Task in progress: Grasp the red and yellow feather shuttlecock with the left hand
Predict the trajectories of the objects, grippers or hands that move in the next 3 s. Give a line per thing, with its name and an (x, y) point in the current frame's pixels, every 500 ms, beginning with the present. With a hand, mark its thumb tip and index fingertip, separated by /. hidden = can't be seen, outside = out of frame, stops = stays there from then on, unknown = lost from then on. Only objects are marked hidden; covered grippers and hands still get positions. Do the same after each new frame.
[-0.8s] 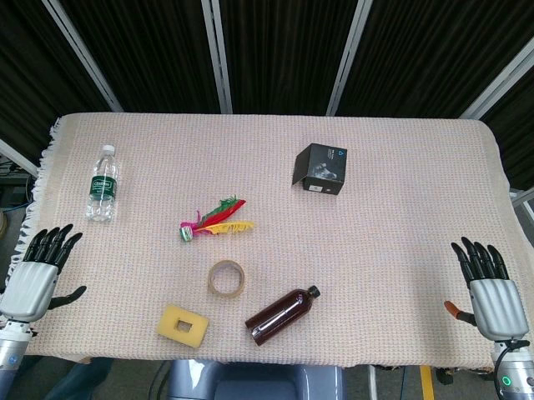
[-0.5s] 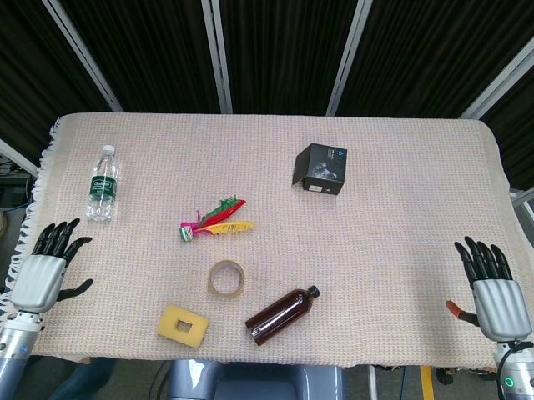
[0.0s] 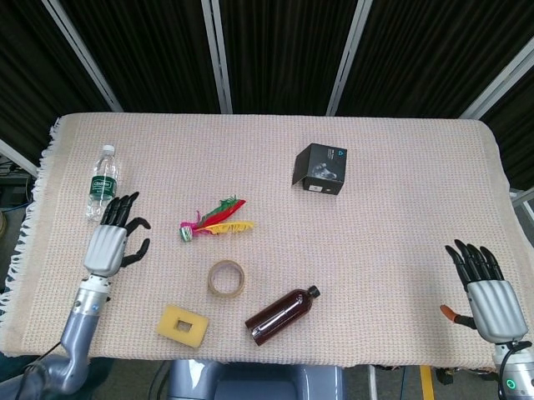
red, yellow and green feather shuttlecock: (214, 221) (214, 221) (214, 221) (215, 222) (214, 223) (197, 230) (174, 234)
left robot hand: (148, 240)/(149, 227) (185, 229)/(187, 213) (215, 222)/(216, 205) (228, 222)/(228, 209) (227, 223)/(225, 214) (203, 232)/(200, 224) (149, 249)/(150, 238)

